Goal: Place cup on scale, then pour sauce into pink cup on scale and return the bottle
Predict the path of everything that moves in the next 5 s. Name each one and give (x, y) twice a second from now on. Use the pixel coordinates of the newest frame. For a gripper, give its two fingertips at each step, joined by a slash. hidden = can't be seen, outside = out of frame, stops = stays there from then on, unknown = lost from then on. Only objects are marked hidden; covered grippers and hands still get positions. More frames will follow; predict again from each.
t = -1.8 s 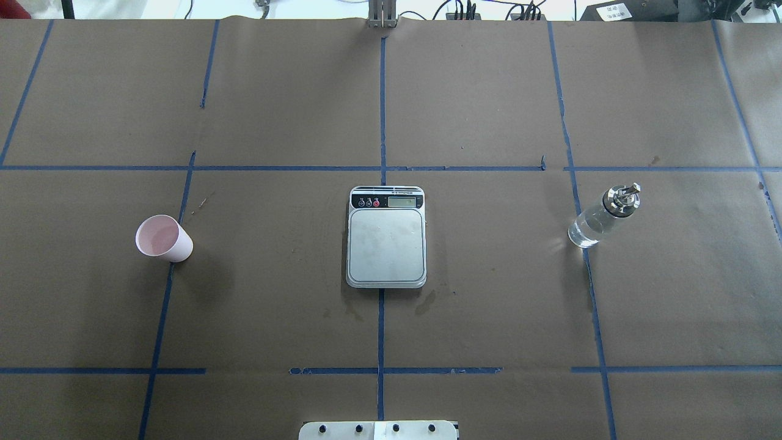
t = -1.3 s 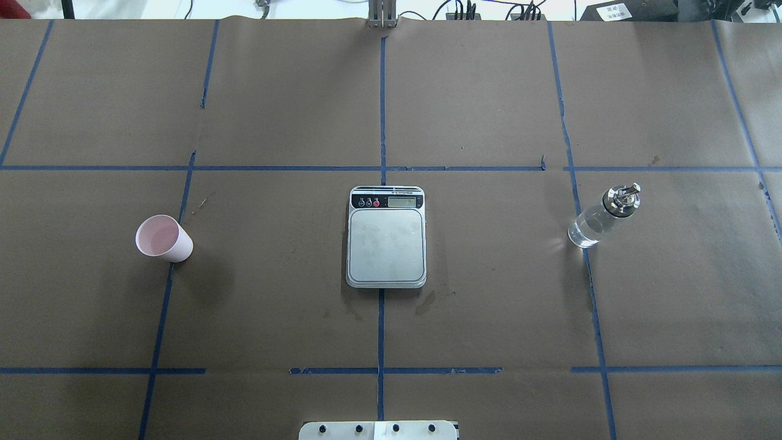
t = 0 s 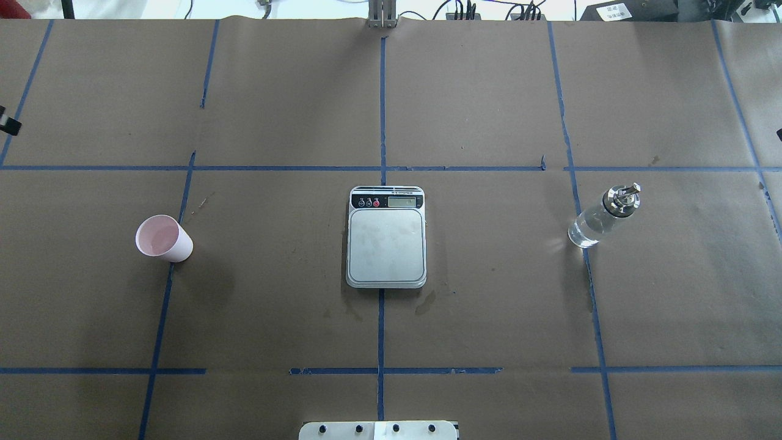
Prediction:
pink plastic cup: (165, 238) (165, 238) (165, 238) (165, 238) (165, 238) (165, 238) (171, 235) (242, 209) (347, 217) (360, 220) (373, 224)
robot's left gripper: outside/(17, 130) (60, 156)/(106, 156) (98, 189)/(144, 190) (115, 211)/(160, 215) (114, 218)/(158, 222) (125, 232)/(164, 237) (147, 239)/(158, 240) (219, 205)/(220, 205) (331, 226)/(333, 226) (362, 243)/(364, 242) (364, 238)/(366, 238)
robot's right gripper: (780, 138)/outside (773, 146)/outside (766, 146)/outside (765, 145)/outside (765, 147)/outside (764, 148)/outside (763, 148)/outside (760, 148)/outside (753, 145)/outside stops

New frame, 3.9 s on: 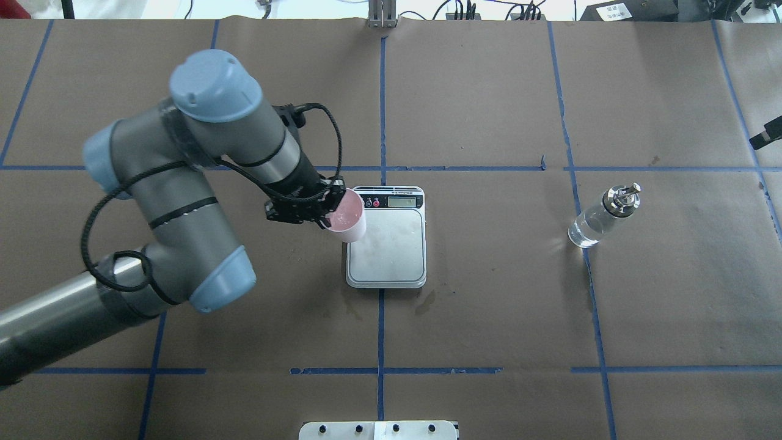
pink plastic cup: (346, 216) (359, 220) (372, 223) (385, 227) stops
robot's left gripper: (322, 223)/(323, 223) (362, 243)/(363, 242) (364, 239)/(366, 238) (365, 236)/(367, 235) (365, 235)/(379, 231) (350, 197)/(381, 185) (334, 175)/(365, 163) (326, 167)/(357, 154) (284, 165)/(318, 155) (253, 153)/(291, 144) (248, 147)/(288, 137)
robot's right gripper: (753, 145)/outside (750, 146)/outside (750, 146)/outside (751, 149)/outside (749, 150)/outside (708, 150)/(742, 150) (638, 165)/(679, 174) (615, 243)/(662, 244) (610, 253)/(657, 253) (590, 258)/(637, 258) (586, 250)/(634, 250)

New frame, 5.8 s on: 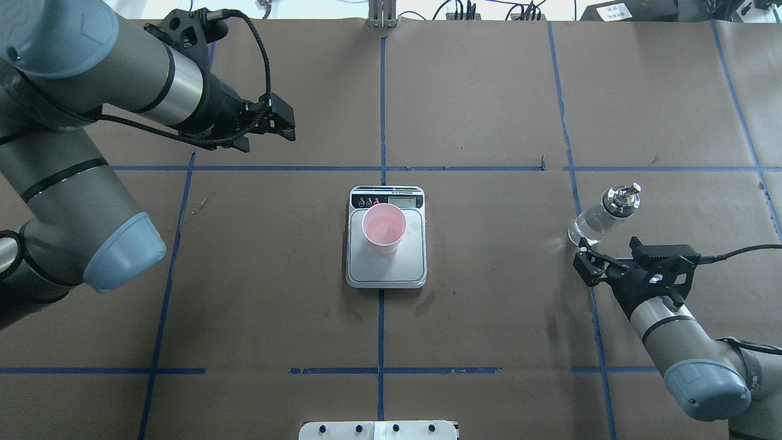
clear bottle with metal spout: (602, 218) (602, 218) (602, 218) (602, 218) (600, 216) (584, 202) (540, 190) (500, 182) (484, 188) (474, 189) (477, 179)
robot's left gripper: (250, 146)/(291, 135) (249, 145)/(293, 134) (249, 145)/(293, 134) (248, 146)/(294, 134) (249, 146)/(294, 134) (248, 145)/(294, 134) (239, 141)/(285, 129) (199, 144)/(244, 132) (170, 137)/(218, 127) stops
robot's right gripper: (582, 240)/(629, 240) (578, 240)/(624, 238) (580, 224)/(626, 223) (571, 213)/(617, 212) (574, 208)/(610, 207) (559, 192)/(591, 190) (506, 182)/(541, 177) (480, 182)/(513, 169) (462, 191)/(488, 171) (467, 189)/(481, 164) (474, 177)/(478, 150)

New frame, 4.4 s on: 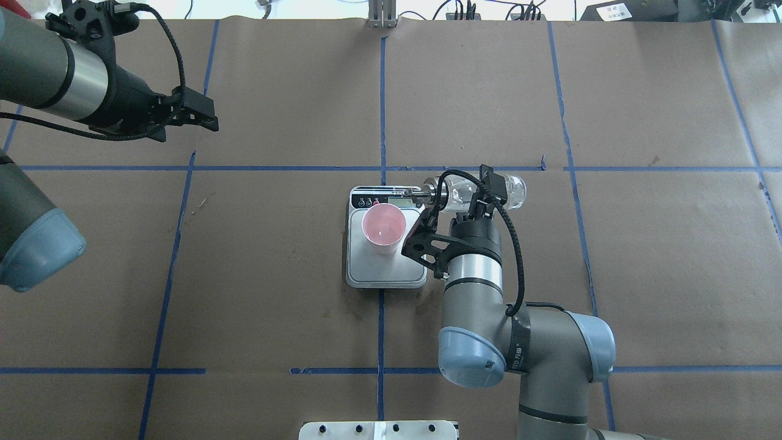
clear bottle with metal spout: (473, 192) (476, 182) (479, 172) (481, 165) (482, 163) (483, 171) (480, 188) (498, 197) (554, 211) (574, 220) (578, 222)
robot's right gripper: (466, 191)/(484, 167) (471, 179)/(477, 152) (480, 170)/(476, 144) (485, 164)/(474, 138) (487, 161)/(477, 136) (481, 172)/(490, 146) (463, 189)/(492, 172) (482, 191)/(519, 188) (534, 201)/(569, 203) (549, 208)/(582, 210) (553, 209)/(586, 212)

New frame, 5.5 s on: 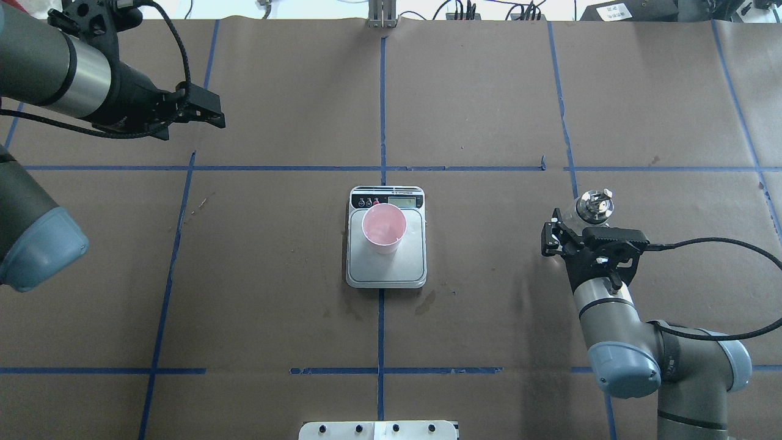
robot's left gripper: (170, 133)/(221, 123) (170, 133)/(222, 122) (170, 133)/(222, 122) (170, 133)/(222, 122) (171, 133)/(222, 122) (170, 132)/(221, 122) (170, 133)/(221, 122) (169, 134)/(221, 123) (166, 135)/(217, 127) (154, 133)/(205, 130) (91, 110)/(141, 117)
robot's right gripper: (557, 211)/(590, 214) (558, 212)/(592, 215) (558, 214)/(595, 217) (556, 217)/(604, 220) (557, 222)/(605, 225) (559, 234)/(607, 236) (562, 259)/(610, 259) (626, 277)/(672, 277) (690, 267)/(732, 263) (747, 185)/outside outside

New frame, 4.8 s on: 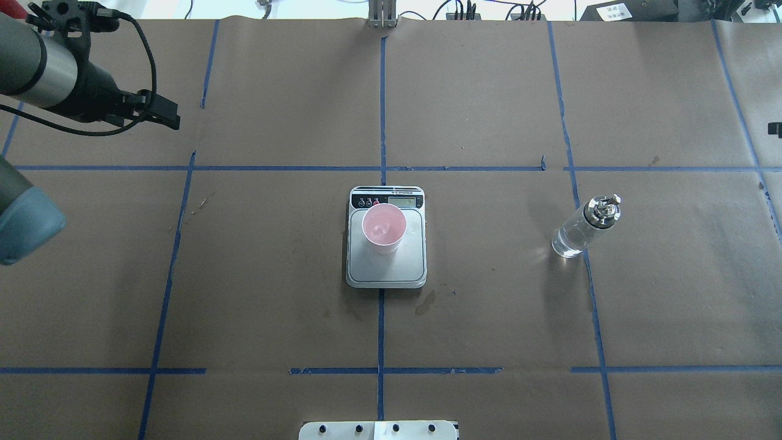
robot's left gripper: (124, 121)/(175, 124) (7, 88)/(55, 101) outside outside outside outside outside outside outside outside outside
robot's right gripper: (771, 130)/outside outside outside outside outside outside outside stops

